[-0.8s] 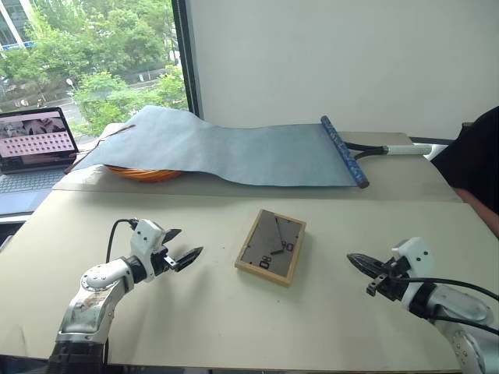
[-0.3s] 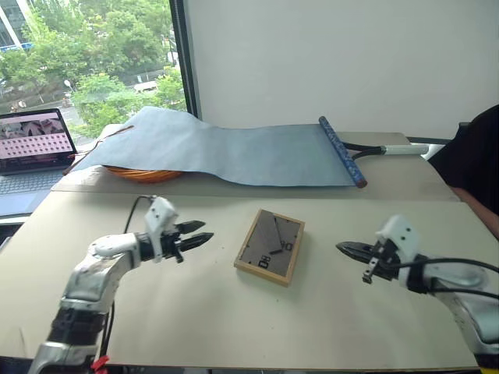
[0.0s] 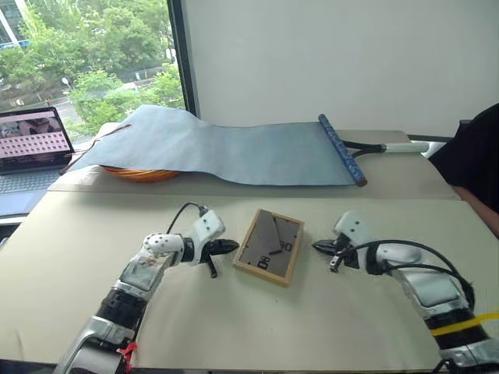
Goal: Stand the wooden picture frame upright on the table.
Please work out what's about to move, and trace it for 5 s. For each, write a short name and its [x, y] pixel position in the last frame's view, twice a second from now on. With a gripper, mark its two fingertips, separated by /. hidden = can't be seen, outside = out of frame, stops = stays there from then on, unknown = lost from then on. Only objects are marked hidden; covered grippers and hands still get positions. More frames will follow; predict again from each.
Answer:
wooden picture frame: [270, 246] [263, 254] [256, 259] [254, 260] [252, 260] [249, 261] [251, 253] [254, 244] [250, 241] [246, 239] [249, 237]
left gripper: [238, 244]/[239, 246] [232, 260]/[234, 263] [225, 263]/[227, 266] [237, 267]/[236, 270] [249, 271]/[246, 275] [256, 279]/[253, 282] [257, 271]/[253, 274] [258, 263]/[254, 266] [248, 255]/[245, 259] [241, 251]/[238, 255] [243, 247]/[240, 251]
right gripper: [313, 244]/[312, 245] [286, 243]/[286, 245] [284, 262]/[284, 264] [281, 264]/[281, 266] [279, 266]/[279, 269] [276, 267]/[276, 270] [267, 247]/[263, 261] [258, 228]/[249, 251] [294, 204]/[283, 235] [302, 202]/[293, 232] [278, 213]/[275, 234]

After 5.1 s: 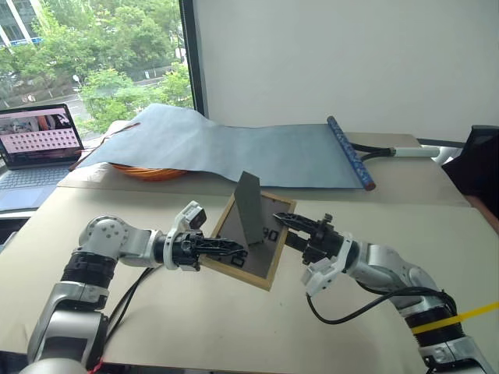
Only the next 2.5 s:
wooden picture frame: [249, 237] [244, 236] [257, 221] [278, 198] [276, 209] [275, 217]
left gripper: [244, 247]/[241, 251] [239, 246]/[236, 251] [213, 240]/[213, 246] [189, 212]/[199, 225] [191, 207]/[206, 223] [194, 207]/[209, 225]
right gripper: [273, 215]/[271, 232] [266, 214]/[267, 230] [281, 206]/[279, 221] [289, 212]/[285, 218] [283, 229]/[278, 236] [281, 241]/[275, 253]

